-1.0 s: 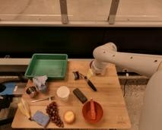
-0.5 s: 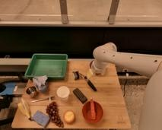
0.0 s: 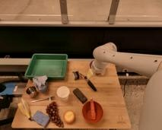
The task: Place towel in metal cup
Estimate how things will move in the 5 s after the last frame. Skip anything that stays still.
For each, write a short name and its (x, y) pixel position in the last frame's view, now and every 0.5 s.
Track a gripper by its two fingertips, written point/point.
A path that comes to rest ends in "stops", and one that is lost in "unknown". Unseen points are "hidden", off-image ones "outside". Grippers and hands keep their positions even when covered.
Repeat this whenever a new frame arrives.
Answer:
robot's right gripper: (90, 78)/(103, 73) (90, 78)/(103, 73) (90, 78)/(103, 73) (86, 77)/(98, 71) (70, 74)/(82, 67) (50, 78)/(60, 68) (45, 82)/(54, 71) (43, 83)/(53, 71) (39, 83)/(48, 72) (36, 87)/(45, 75) (34, 90)/(42, 79)

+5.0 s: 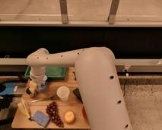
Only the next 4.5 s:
light blue towel: (40, 83) (39, 84) (37, 84) (34, 80) (30, 82) (28, 87) (29, 90) stops
robot's right gripper: (34, 90)/(42, 79) (37, 87)/(39, 83) (37, 82)/(38, 81) (34, 78)/(35, 77) (30, 80)/(31, 79) (28, 85)/(29, 84) (28, 90)/(30, 86) (26, 95)/(31, 83) (26, 94)/(31, 82) (32, 87)/(38, 75)

